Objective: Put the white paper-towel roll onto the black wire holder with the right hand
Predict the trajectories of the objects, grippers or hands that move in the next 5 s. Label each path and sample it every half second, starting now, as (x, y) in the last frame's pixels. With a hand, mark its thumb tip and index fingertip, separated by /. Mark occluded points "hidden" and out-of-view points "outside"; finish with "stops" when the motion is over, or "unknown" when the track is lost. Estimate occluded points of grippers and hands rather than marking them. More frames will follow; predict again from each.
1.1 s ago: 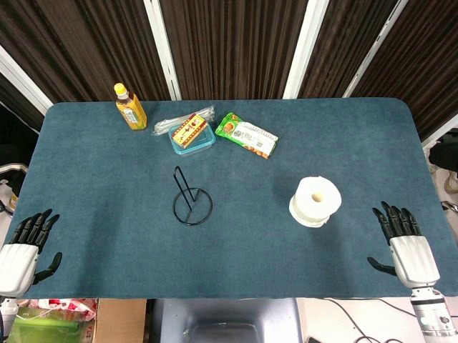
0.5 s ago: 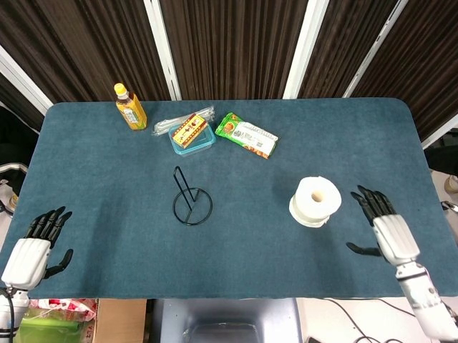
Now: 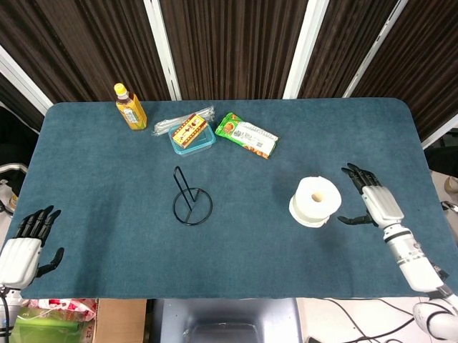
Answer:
white paper-towel roll: (315, 202) (312, 202) (304, 203) (305, 201) (303, 191) (273, 170) (210, 158) (178, 158) (175, 159) (177, 165) (180, 176)
left robot hand: (62, 249)/(60, 211) (63, 247)/(62, 210) (63, 248)/(62, 210) (64, 248)/(63, 210) (65, 248)/(65, 210) (68, 247)/(67, 210) (61, 246)/(59, 208) (56, 245)/(53, 207) stops
right robot hand: (339, 218)/(342, 169) (323, 217)/(324, 169) (313, 219)/(309, 176) (313, 217)/(309, 179) (313, 211)/(311, 169) (287, 197)/(291, 146) (224, 187)/(229, 129) (190, 186)/(196, 129) (185, 184)/(193, 131) (185, 187)/(194, 138) (189, 195)/(194, 149)

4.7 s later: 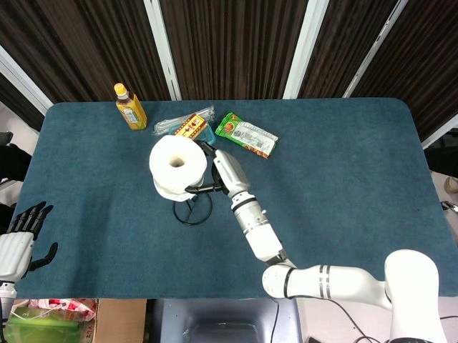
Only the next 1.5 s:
white paper-towel roll: (177, 168) (182, 181) (189, 197) (189, 197)
right robot hand: (186, 189)/(194, 141) (190, 198)/(195, 154) (215, 204)/(215, 146) (322, 234)/(316, 184)

